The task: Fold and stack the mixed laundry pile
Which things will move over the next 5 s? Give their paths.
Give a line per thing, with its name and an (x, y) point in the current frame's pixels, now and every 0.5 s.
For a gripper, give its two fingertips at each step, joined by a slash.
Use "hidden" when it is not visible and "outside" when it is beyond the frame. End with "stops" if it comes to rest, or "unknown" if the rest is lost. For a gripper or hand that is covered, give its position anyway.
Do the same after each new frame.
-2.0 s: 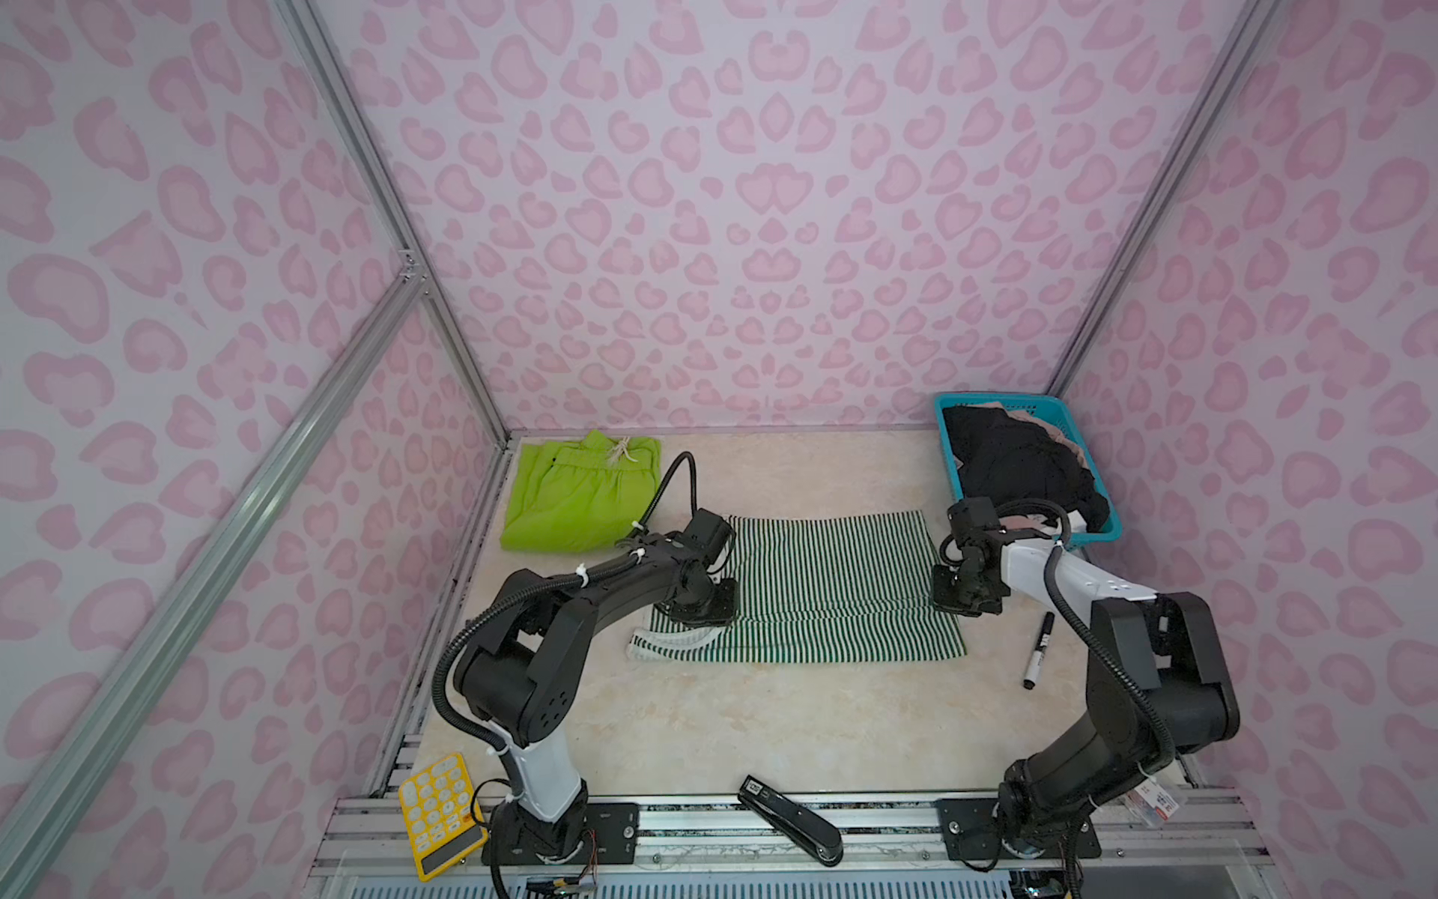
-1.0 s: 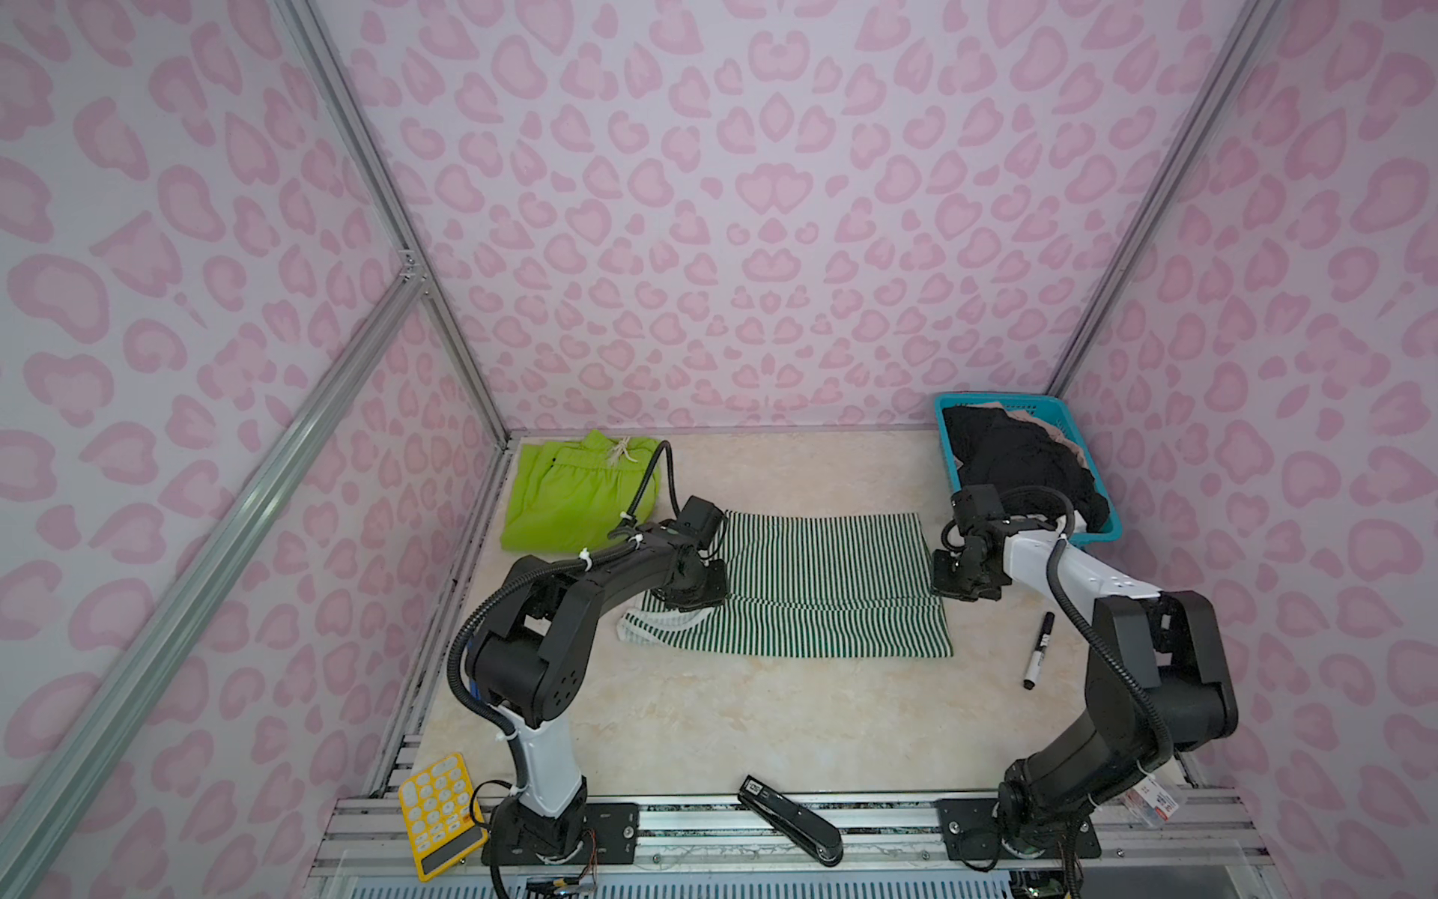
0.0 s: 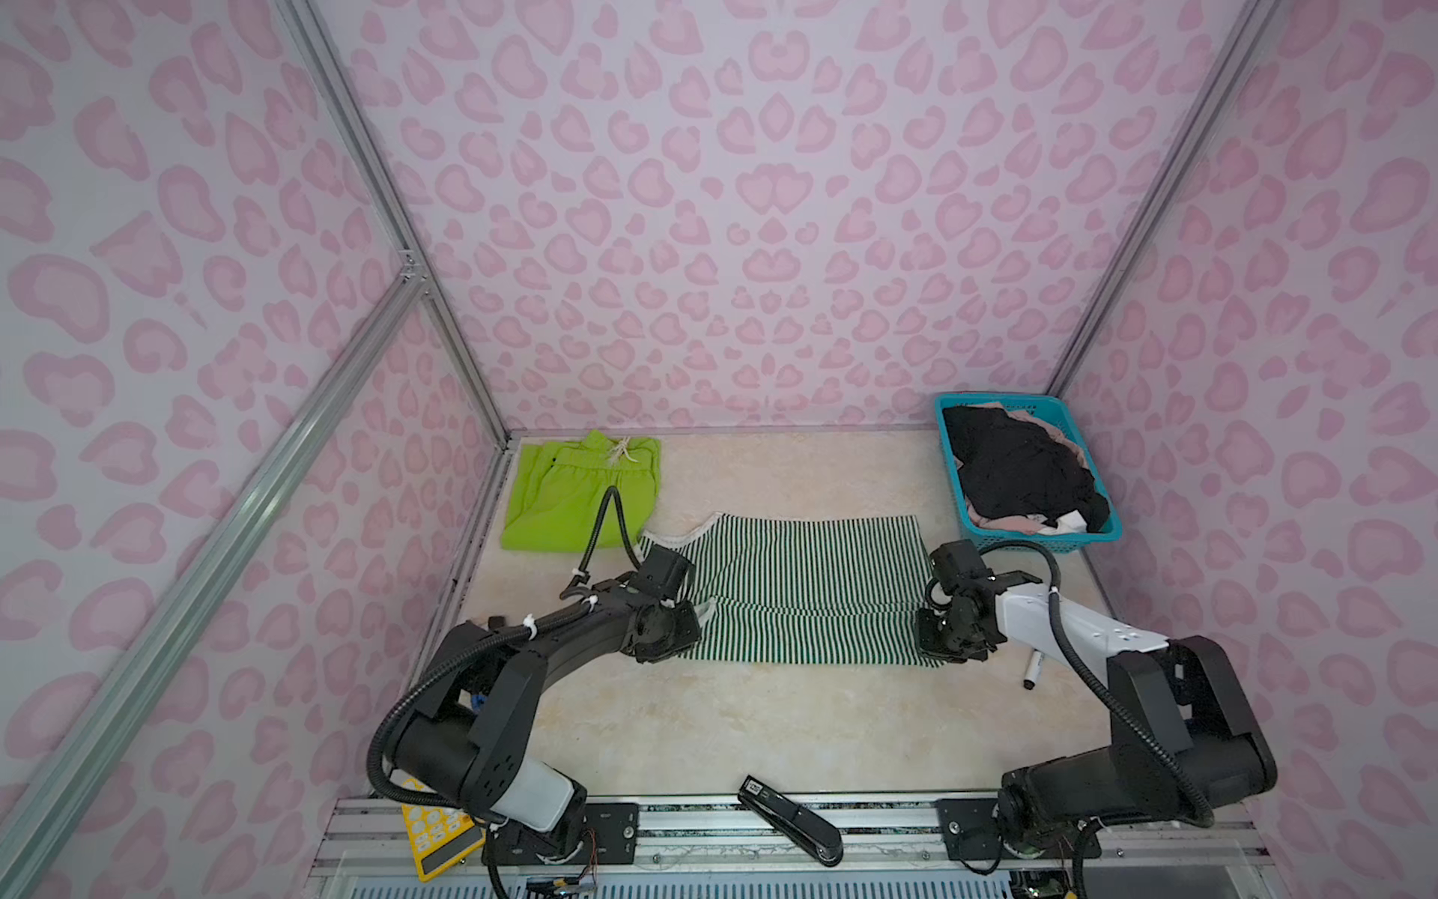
green and white striped tank top: (795, 591) (771, 645) (771, 645) (771, 645) (771, 643) (774, 627) (775, 613) (775, 625) (777, 614) (777, 614) (777, 627)
robot's left gripper: (680, 652)/(689, 648) (648, 713)/(662, 705) (673, 567)/(701, 559) (669, 567)/(691, 561) (685, 567)/(692, 565) (687, 553)/(687, 553) (693, 531)/(693, 531) (690, 602)/(691, 602) (690, 555)/(691, 555) (690, 565)/(690, 565) (691, 613)/(692, 612)
robot's right gripper: (923, 653)/(930, 654) (921, 683)/(931, 685) (897, 559)/(920, 560) (869, 546)/(890, 545) (871, 549)/(883, 549) (889, 540)/(889, 540) (913, 532)/(914, 532) (917, 590)/(917, 590) (907, 538)/(908, 538) (910, 542)/(911, 542) (911, 575)/(922, 575)

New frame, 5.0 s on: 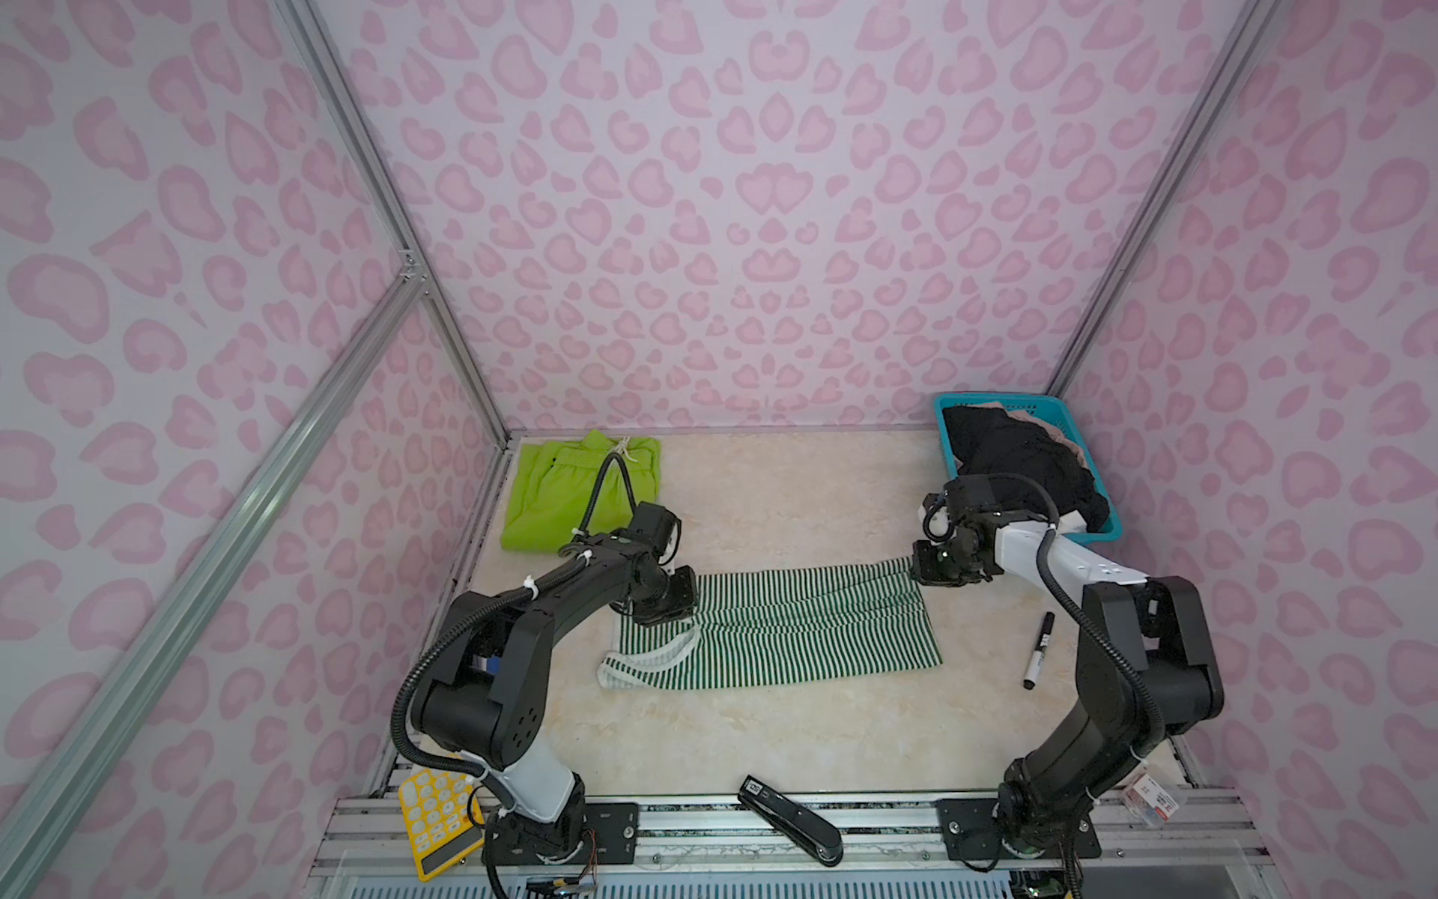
robot's left gripper: (691, 613)/(692, 612) (692, 618)/(701, 615) (687, 621)/(694, 619) (663, 619)/(686, 610) (630, 612)/(657, 593) (649, 587)/(652, 585) (648, 578)/(648, 578) (655, 581)/(675, 567) (675, 604)/(690, 592) (672, 590)/(682, 582) (673, 580)/(674, 579)
robot's right gripper: (911, 575)/(922, 575) (897, 555)/(911, 556) (905, 601)/(912, 602) (905, 585)/(921, 587) (901, 579)/(903, 580) (902, 567)/(902, 567) (905, 567)/(905, 567) (901, 559)/(915, 559) (875, 569)/(888, 569) (873, 580)/(886, 580) (874, 587)/(887, 587)

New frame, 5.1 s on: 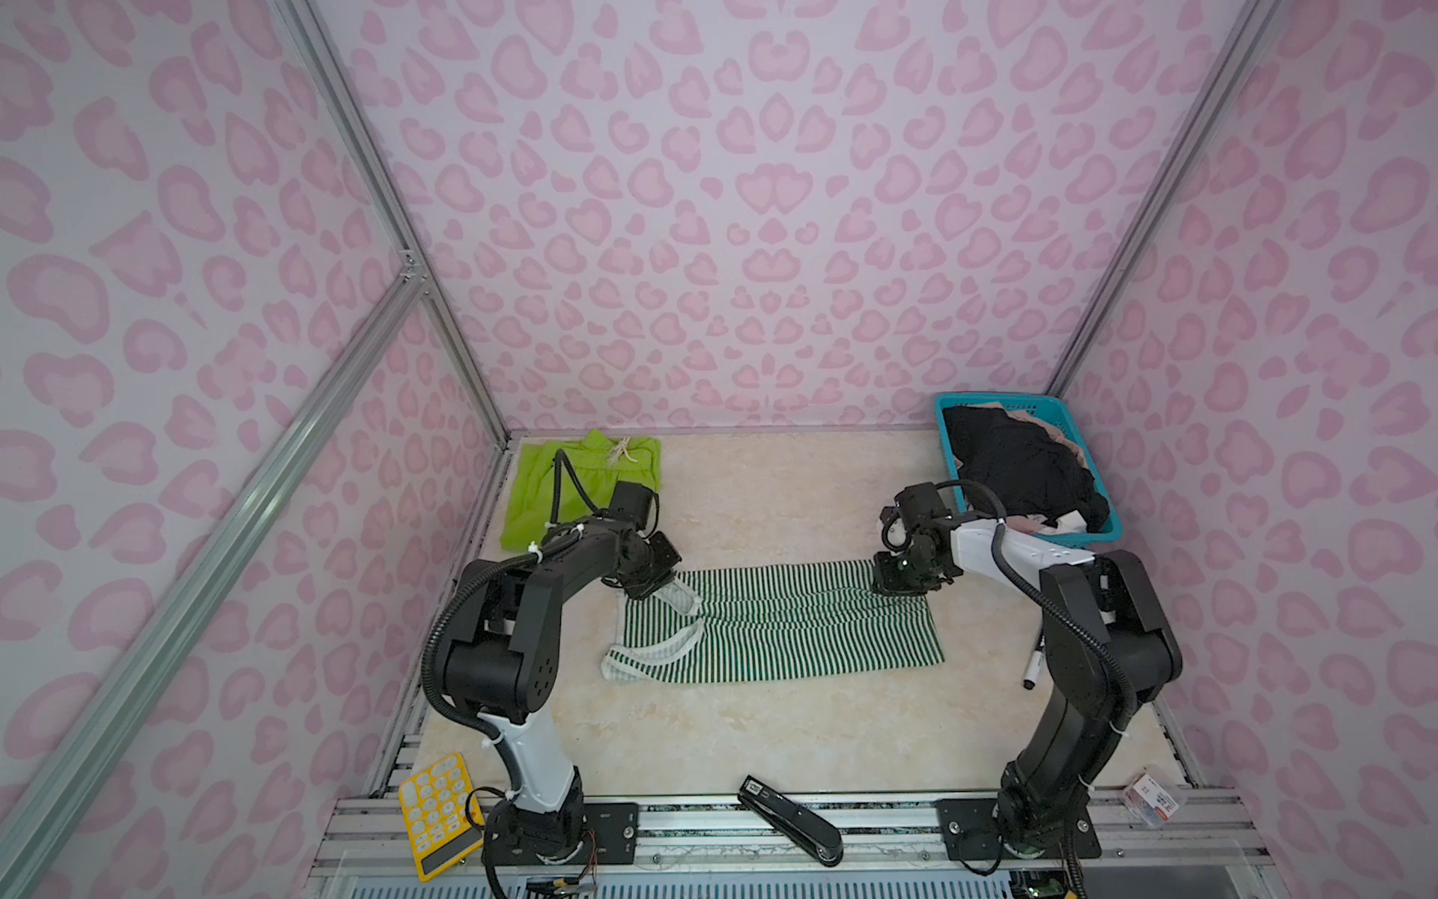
green and white striped tank top: (780, 623) (780, 623) (780, 623) (772, 628) (780, 631) (796, 629) (808, 624) (834, 598) (852, 605) stops
robot's left gripper: (672, 578)/(673, 577) (666, 587)/(666, 587) (665, 610)/(665, 610) (647, 600)/(661, 590) (677, 579)/(681, 576) (742, 518)/(753, 512) (687, 525)/(705, 515) (644, 591)/(668, 578) (670, 598)/(695, 588) (665, 613)/(690, 603) (694, 612)/(718, 605)
robot's right gripper: (874, 589)/(887, 589) (874, 593)/(886, 593) (872, 593)/(884, 593) (871, 579)/(884, 578) (881, 627)/(894, 627) (851, 603)/(867, 598) (770, 551)/(782, 548) (814, 531)/(825, 531) (847, 521)/(857, 520) (830, 527)/(830, 527) (841, 516)/(854, 516)

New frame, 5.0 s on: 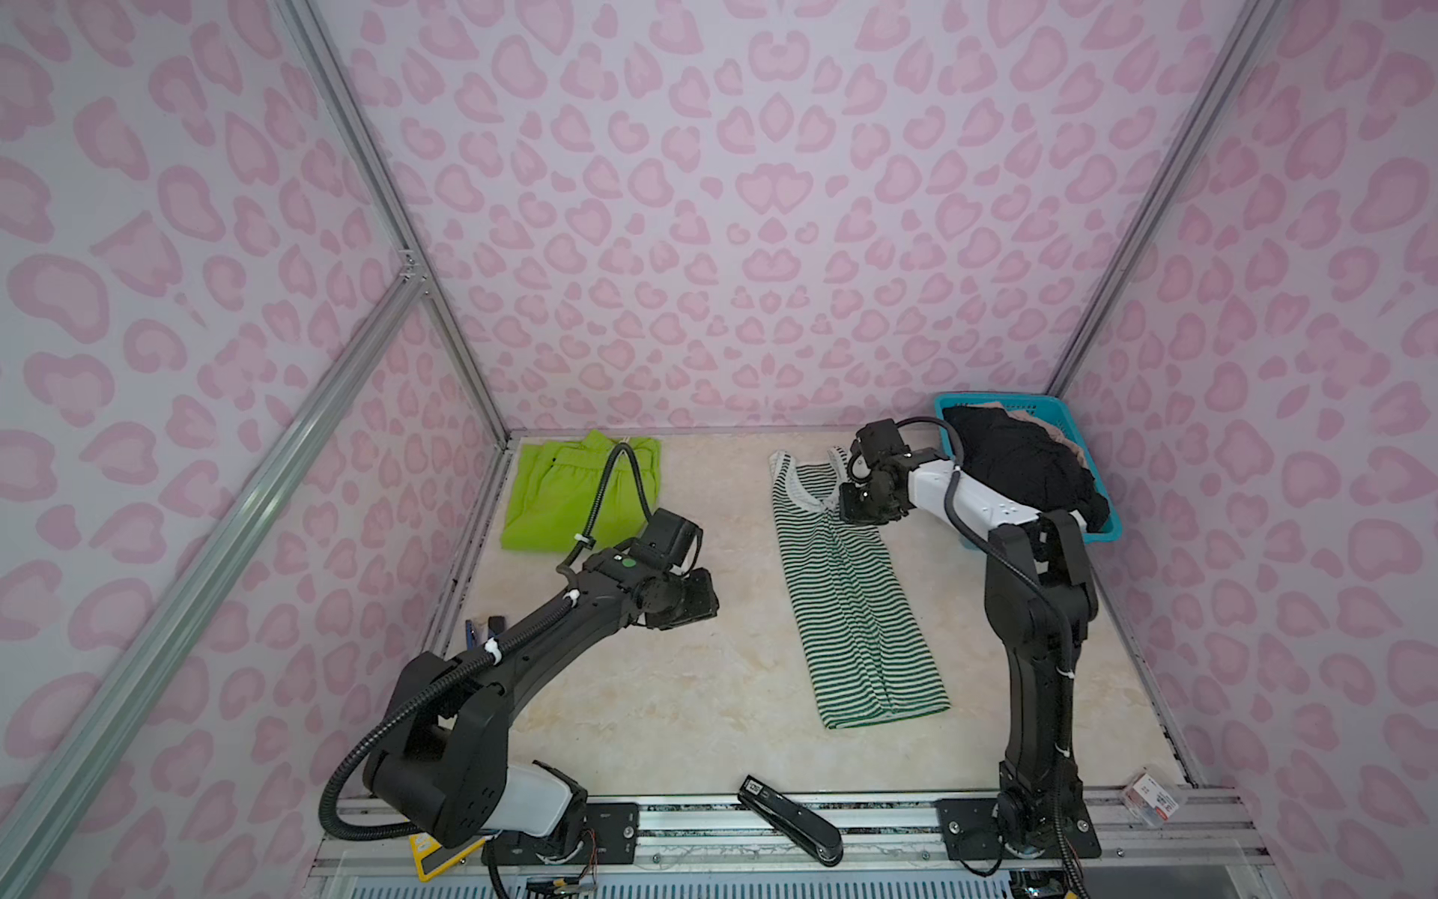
green and white striped tank top: (854, 598) (854, 598) (850, 593) (834, 575) (834, 577) (835, 585) (835, 583) (829, 555) (827, 549) stops
robot's left gripper: (694, 612)/(718, 605) (790, 678)/(818, 677) (821, 689)/(823, 689) (768, 669)/(789, 666) (776, 692)/(796, 688) (777, 698)/(777, 698) (776, 699)/(777, 699) (782, 603)/(782, 602) (782, 568)/(782, 568) (793, 550)/(794, 550) (776, 609)/(777, 608)
robot's right gripper: (841, 516)/(854, 516) (912, 626)/(935, 627) (909, 673)/(926, 677) (877, 670)/(897, 673) (883, 686)/(902, 690) (891, 692)/(892, 692) (899, 688)/(899, 688) (886, 614)/(886, 614) (872, 576)/(878, 578) (872, 553)/(872, 553) (886, 606)/(886, 606)

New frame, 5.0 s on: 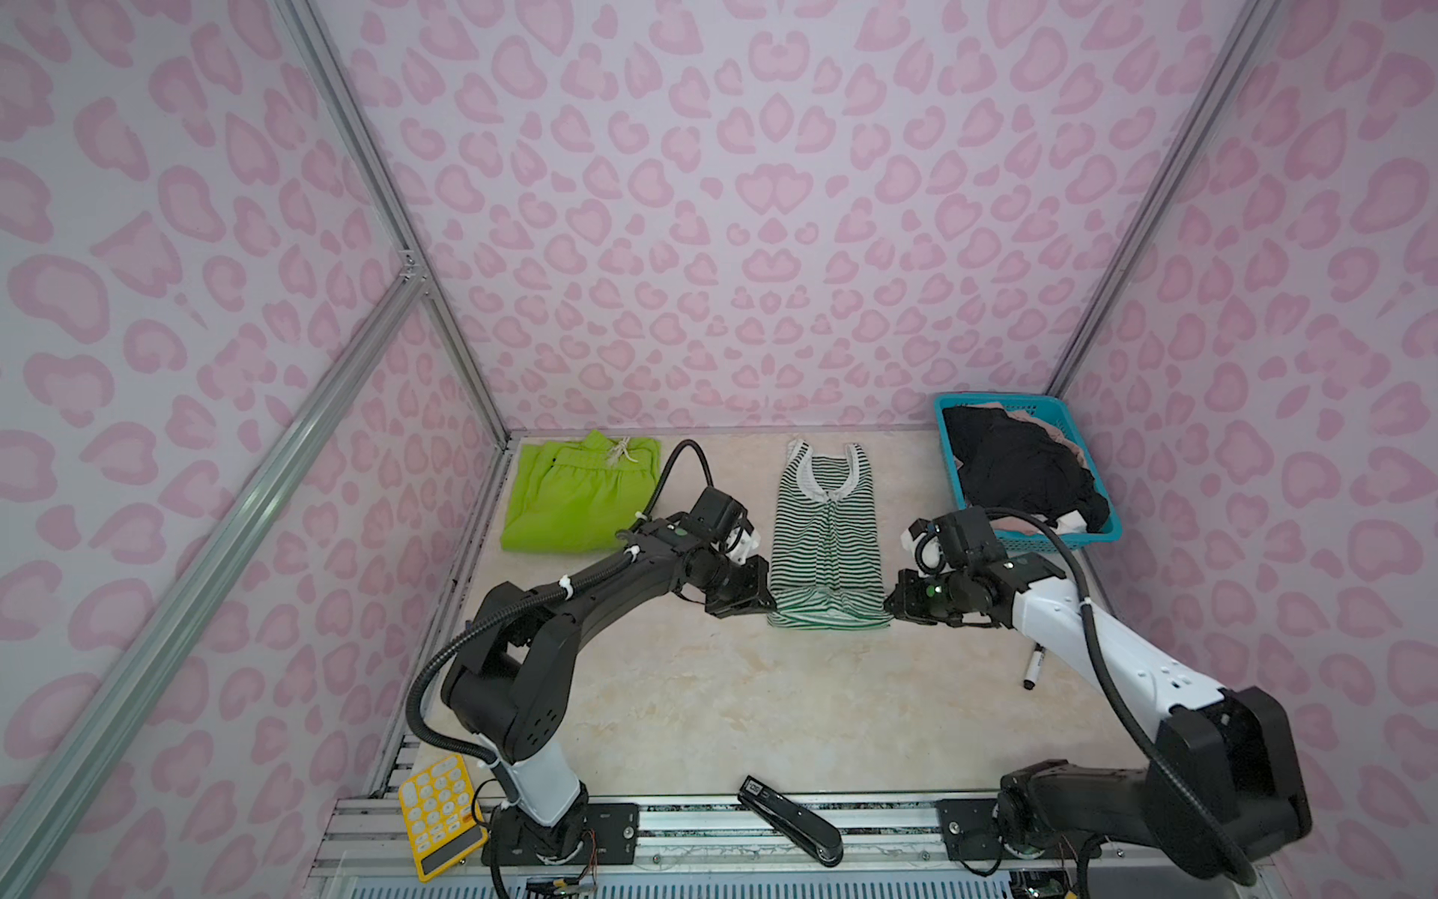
green and white striped tank top: (827, 542) (828, 591) (829, 589) (822, 573) (822, 573) (822, 573) (822, 573) (822, 573) (822, 580) (816, 620) (816, 620)
robot's left gripper: (776, 608)/(777, 608) (776, 696)/(777, 696) (789, 663)/(789, 663) (773, 576)/(781, 574) (756, 547)/(773, 540) (740, 605)/(759, 601) (748, 619)/(772, 616) (753, 653)/(775, 648) (774, 661)/(774, 661) (732, 707)/(758, 701) (745, 719)/(771, 712)
robot's right gripper: (886, 606)/(886, 606) (896, 684)/(896, 684) (909, 666)/(910, 666) (872, 573)/(880, 575) (872, 553)/(886, 555) (865, 577)/(871, 578) (881, 577)/(902, 579) (872, 647)/(891, 652) (874, 660)/(878, 661) (878, 701)/(896, 700) (875, 705)/(899, 705)

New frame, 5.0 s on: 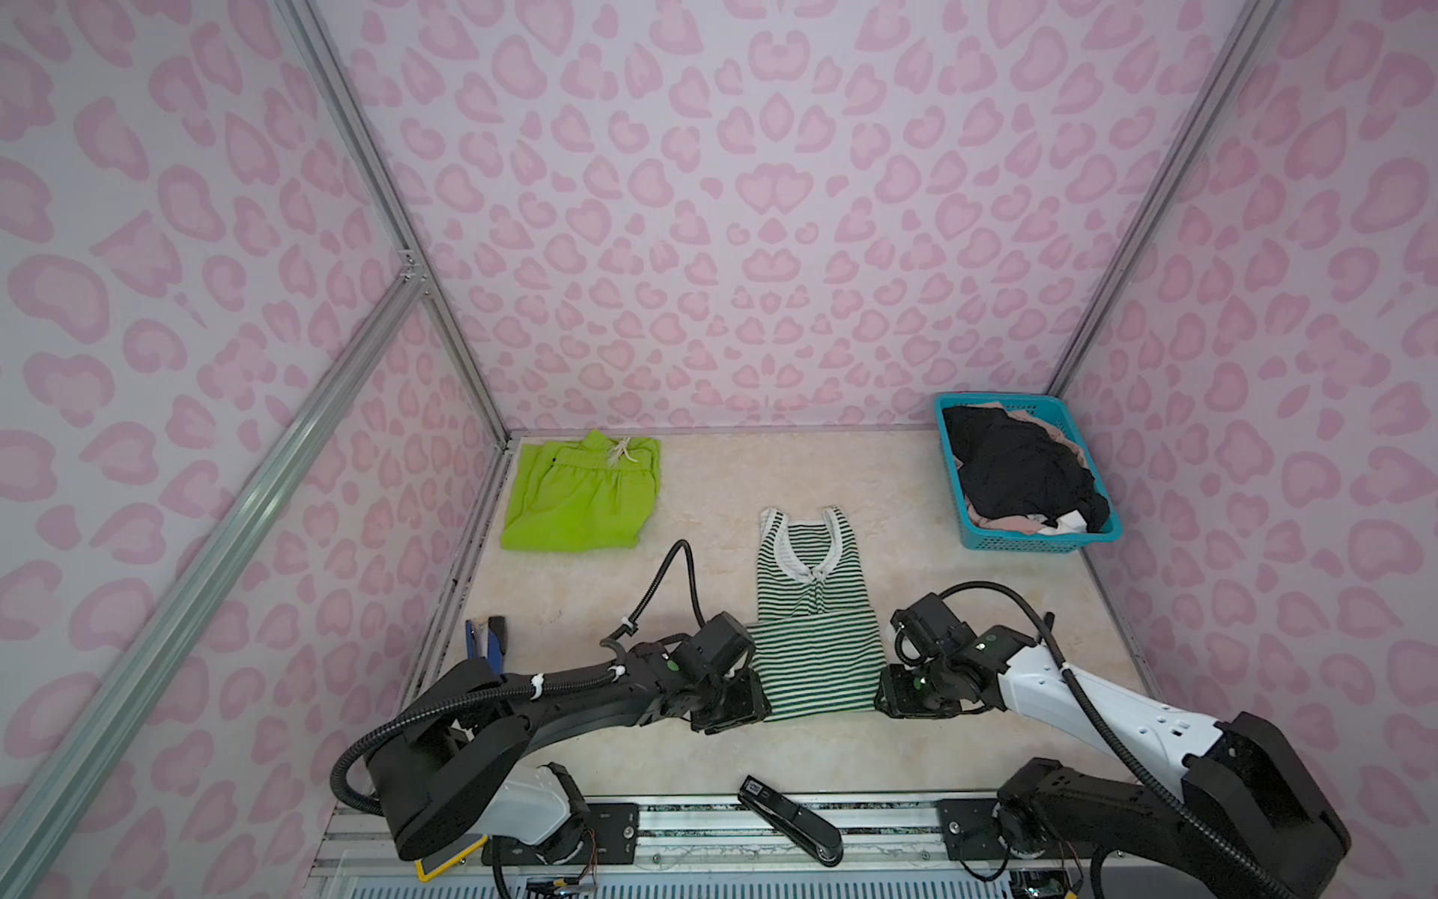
green and white striped tank top: (816, 620) (816, 620) (822, 628) (831, 631) (831, 613) (829, 606) (826, 601) (825, 598) (825, 598) (820, 583) (820, 586)
robot's left gripper: (743, 719)/(769, 712) (764, 722)/(775, 718) (768, 727)/(768, 727) (788, 692)/(788, 692) (784, 587)/(784, 587) (763, 547)/(774, 539) (747, 572)/(764, 564) (755, 570)/(773, 567) (772, 573)/(772, 573) (781, 538)/(781, 538) (784, 549)/(785, 549)
robot's right gripper: (876, 705)/(900, 706) (877, 705)/(889, 705) (885, 714)/(885, 714) (898, 686)/(898, 686) (876, 594)/(877, 594) (854, 556)/(873, 559) (857, 567)/(881, 566) (856, 563)/(878, 559) (858, 566)/(859, 566) (869, 551)/(870, 551) (858, 565)/(869, 562)

